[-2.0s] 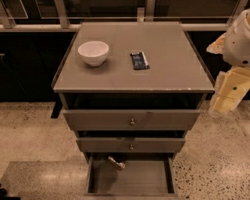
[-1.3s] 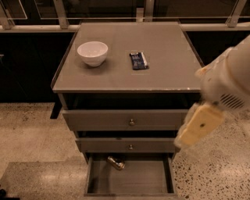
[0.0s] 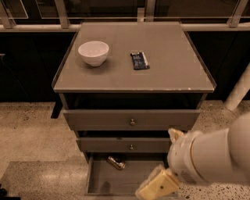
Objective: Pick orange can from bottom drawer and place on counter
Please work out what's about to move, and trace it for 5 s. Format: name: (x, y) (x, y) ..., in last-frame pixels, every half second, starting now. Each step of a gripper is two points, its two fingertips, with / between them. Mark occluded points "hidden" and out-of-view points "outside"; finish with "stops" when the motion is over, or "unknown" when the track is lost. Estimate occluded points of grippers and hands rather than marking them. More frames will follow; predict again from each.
robot gripper: (138, 195)/(170, 130) (139, 198)/(167, 163) (139, 198)/(162, 180) (138, 198)/(159, 188) (134, 198)/(155, 187) (125, 198)/(142, 181) (121, 198)/(138, 179) (120, 198)/(138, 178) (118, 198)/(142, 171) (117, 198)/(143, 167) (116, 198)/(143, 166)

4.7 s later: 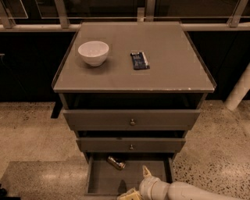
robot gripper: (117, 198)/(144, 166) (116, 197)/(143, 165) (116, 188)/(143, 159) (114, 189)/(142, 160) (111, 189)/(138, 161) (110, 189)/(136, 160) (109, 186)/(136, 159) (109, 182)/(135, 157) (107, 179)/(132, 155) (105, 178)/(129, 154) (104, 177)/(128, 155)

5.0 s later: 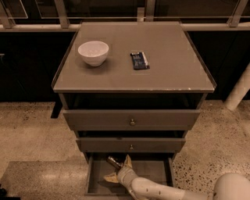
robot gripper: (104, 177)/(128, 155) (103, 176)/(127, 154) (103, 175)/(126, 154) (102, 174)/(124, 154) (104, 172)/(123, 154) (106, 171)/(123, 154) (109, 164)/(119, 157) (109, 164)/(119, 157) (110, 164)/(120, 157) (112, 165)/(122, 158) (116, 169)/(126, 161)

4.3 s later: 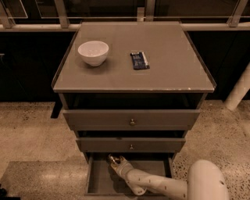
orange can: (116, 161) (120, 164) (124, 166) (127, 167) (130, 166) (131, 163) (132, 162) (132, 162) (132, 159) (132, 153) (133, 147)
robot gripper: (111, 164)/(120, 157) (115, 168)/(125, 160) (118, 171)/(129, 163) (122, 173)/(134, 165) (126, 172)/(137, 163) (128, 169)/(138, 159) (128, 168)/(138, 158) (127, 169)/(138, 157) (128, 165)/(138, 154) (127, 161)/(139, 148) (128, 155)/(140, 142)

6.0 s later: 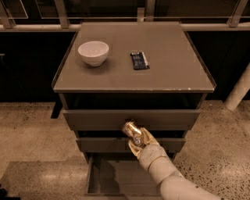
orange can: (134, 134) (140, 120) (146, 110) (146, 108) (150, 104) (152, 97) (151, 88) (151, 79) (152, 72) (153, 70) (153, 69)
robot gripper: (130, 141)/(143, 128) (135, 127)/(148, 114) (139, 117)/(153, 104) (140, 116)/(154, 103) (143, 111)/(158, 98) (145, 105)/(160, 91) (144, 96)/(159, 81) (145, 89)/(158, 71) (147, 84)/(158, 64) (148, 81)/(159, 62) (149, 80)/(159, 61)

